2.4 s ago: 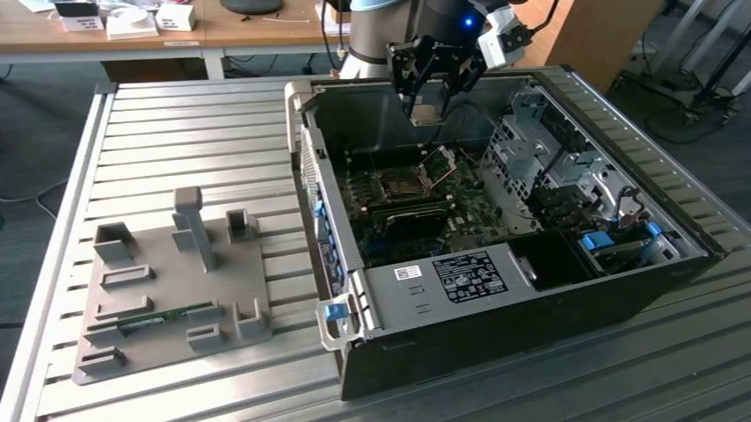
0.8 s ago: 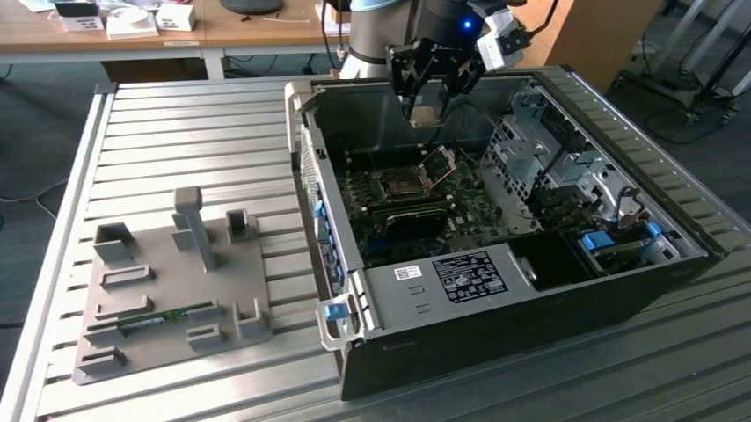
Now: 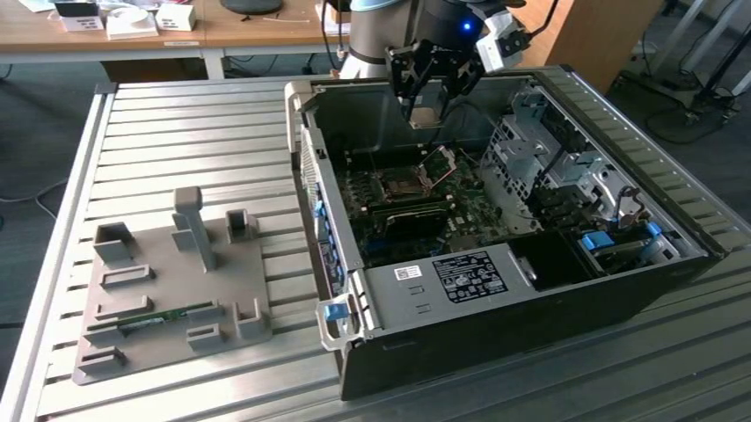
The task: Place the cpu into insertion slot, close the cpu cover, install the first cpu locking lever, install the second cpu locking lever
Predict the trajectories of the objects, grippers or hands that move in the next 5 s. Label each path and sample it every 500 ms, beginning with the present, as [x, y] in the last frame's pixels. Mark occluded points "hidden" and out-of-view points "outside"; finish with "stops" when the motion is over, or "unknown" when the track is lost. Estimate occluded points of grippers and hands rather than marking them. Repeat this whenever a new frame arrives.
cpu chip: [425, 117] [425, 118] [425, 118] [425, 119] [425, 119] [424, 121] [423, 124] [422, 127] stops

